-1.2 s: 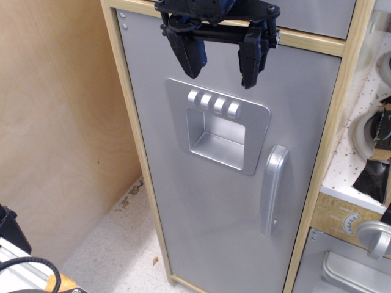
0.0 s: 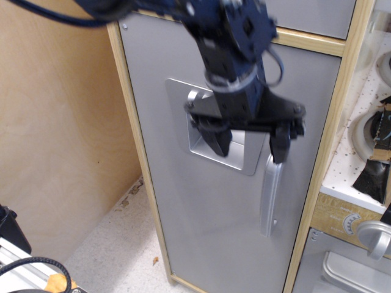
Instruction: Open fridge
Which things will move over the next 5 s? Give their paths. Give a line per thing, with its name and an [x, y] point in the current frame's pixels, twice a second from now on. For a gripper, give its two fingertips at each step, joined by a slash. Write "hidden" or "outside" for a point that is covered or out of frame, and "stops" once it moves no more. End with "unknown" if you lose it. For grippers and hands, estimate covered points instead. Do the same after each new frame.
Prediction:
grey fridge door with handle: [226, 155] [226, 155] [226, 155] [226, 155] [221, 159] [214, 164] [215, 164] [216, 164] [216, 164] [205, 168] [195, 170]
black two-finger gripper: [224, 156]/[279, 162] [244, 167]/[292, 178] [260, 172]/[304, 186] [261, 175]/[287, 183] [250, 209]/[281, 218] [236, 250]/[280, 263] [282, 257]/[338, 281] [330, 223]/[379, 247] [345, 181]/[390, 198] [307, 195]/[358, 219] [269, 196]/[321, 222]

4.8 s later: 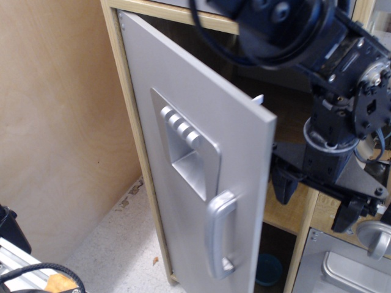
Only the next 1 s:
grey fridge door with handle: [198, 170] [190, 171] [183, 171]
black two-finger gripper: [283, 204]/[338, 232] [247, 183]/[296, 207] [210, 163]/[254, 182]

